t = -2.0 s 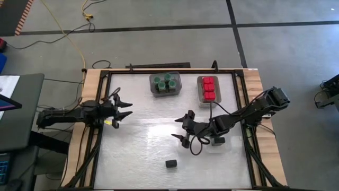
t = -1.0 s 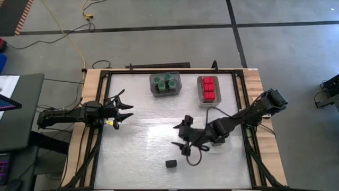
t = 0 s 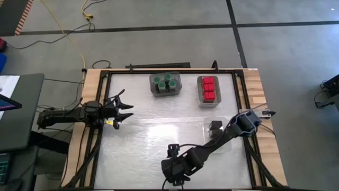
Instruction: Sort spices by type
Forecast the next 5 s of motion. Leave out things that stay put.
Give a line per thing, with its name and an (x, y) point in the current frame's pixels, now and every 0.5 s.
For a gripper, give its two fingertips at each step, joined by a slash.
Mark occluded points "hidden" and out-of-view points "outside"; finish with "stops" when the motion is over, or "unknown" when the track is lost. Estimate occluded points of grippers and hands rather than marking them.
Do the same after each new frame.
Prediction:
black spice jar: hidden hidden hidden hidden (190, 154) (200, 150) (208, 149) (214, 149) (217, 148) (220, 146) (220, 146)
robot's right gripper: (169, 172)/(168, 157) (171, 169)/(170, 155) (172, 168)/(171, 158) (171, 165)/(171, 160) (182, 161)/(182, 155) (200, 152)/(201, 146) (210, 150)/(210, 144) (216, 151)/(216, 145) (220, 148)/(220, 142) (222, 147)/(222, 141) (223, 146)/(223, 140)

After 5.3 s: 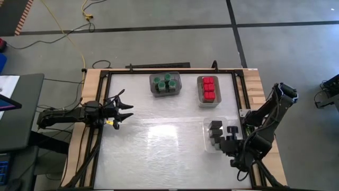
robot's right gripper: (223, 148)/(223, 142) (223, 148)/(222, 143) (221, 150)/(221, 144) (220, 150)/(220, 144) (220, 150)/(220, 144) (220, 151)/(219, 144) (220, 152)/(219, 143) (218, 154)/(217, 145) (205, 148)/(206, 139) (195, 138)/(195, 130) (200, 125)/(199, 118)

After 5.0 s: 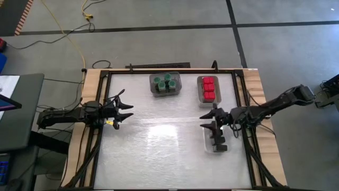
robot's right gripper: (199, 126)/(199, 118) (208, 123)/(207, 116) (212, 120)/(210, 113) (212, 115)/(212, 108) (212, 116)/(211, 109) (210, 119)/(209, 112) stops

